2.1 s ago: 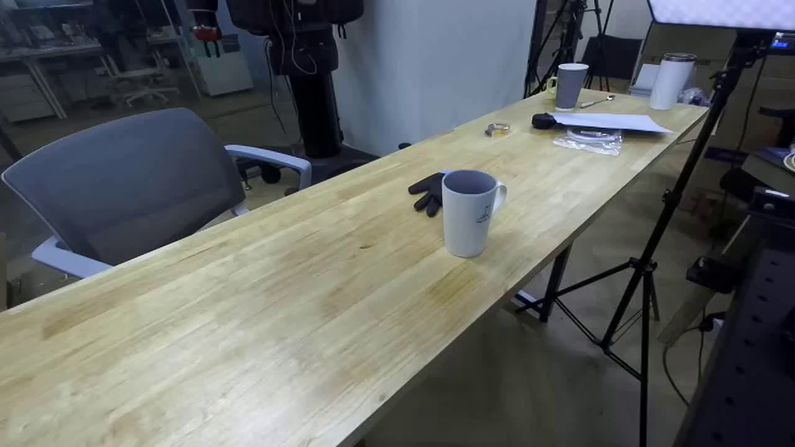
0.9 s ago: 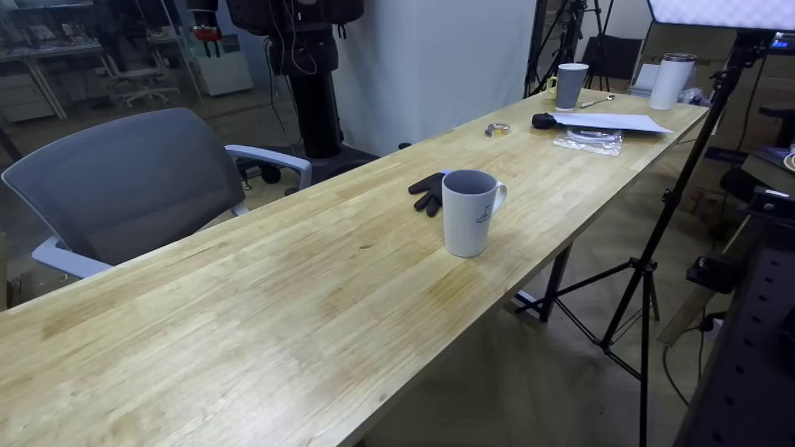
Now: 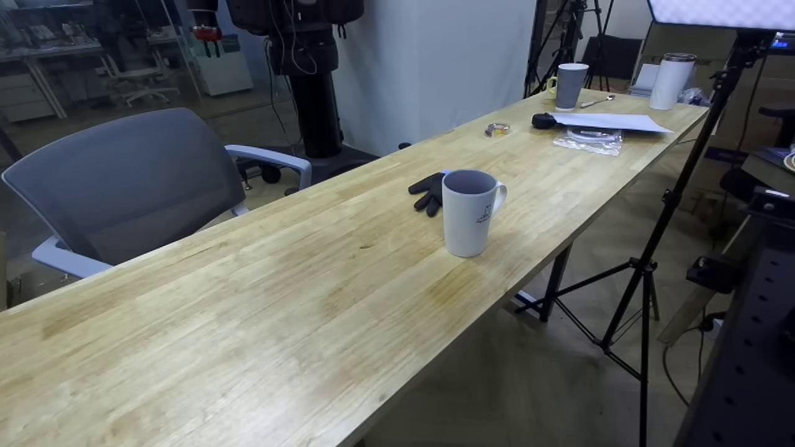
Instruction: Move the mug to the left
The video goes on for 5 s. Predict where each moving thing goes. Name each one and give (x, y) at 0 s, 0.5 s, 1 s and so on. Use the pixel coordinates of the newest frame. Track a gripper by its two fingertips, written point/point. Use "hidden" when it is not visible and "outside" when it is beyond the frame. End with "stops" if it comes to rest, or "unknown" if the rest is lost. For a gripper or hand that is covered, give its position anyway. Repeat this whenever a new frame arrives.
gripper: outside outside outside outside outside outside outside (471, 31)/(411, 45) (479, 61)/(420, 77) (490, 72)/(433, 89) (492, 73)/(435, 89)

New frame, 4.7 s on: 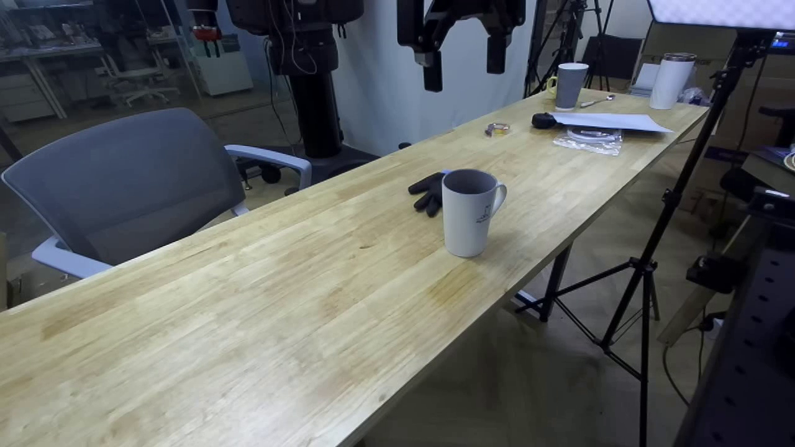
gripper: (492, 73)/(435, 90) (492, 74)/(435, 90) (490, 81)/(436, 97) (503, 108)/(451, 122) (501, 143)/(452, 159) (478, 158)/(433, 174) (462, 177)/(418, 196) (459, 184)/(415, 204) (466, 192)/(425, 211) (460, 203)/(441, 212) (452, 207)/(448, 209)

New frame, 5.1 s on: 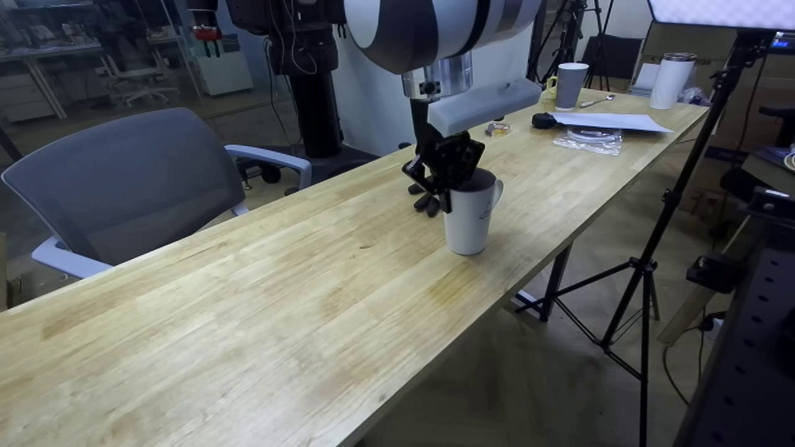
white mug with dark interior: (470, 209) (460, 195) (451, 180) (438, 167) (417, 168) (402, 182) (388, 195) (379, 202) stops
gripper: (452, 207)/(448, 209) (446, 200)/(442, 202) (430, 174)/(425, 176) (420, 162)/(415, 164) (397, 165)/(392, 167) (382, 178)/(378, 180) (367, 193)/(362, 196) (360, 203)/(356, 205) (364, 200)/(357, 204) (381, 183)/(352, 199) (374, 149)/(331, 174)

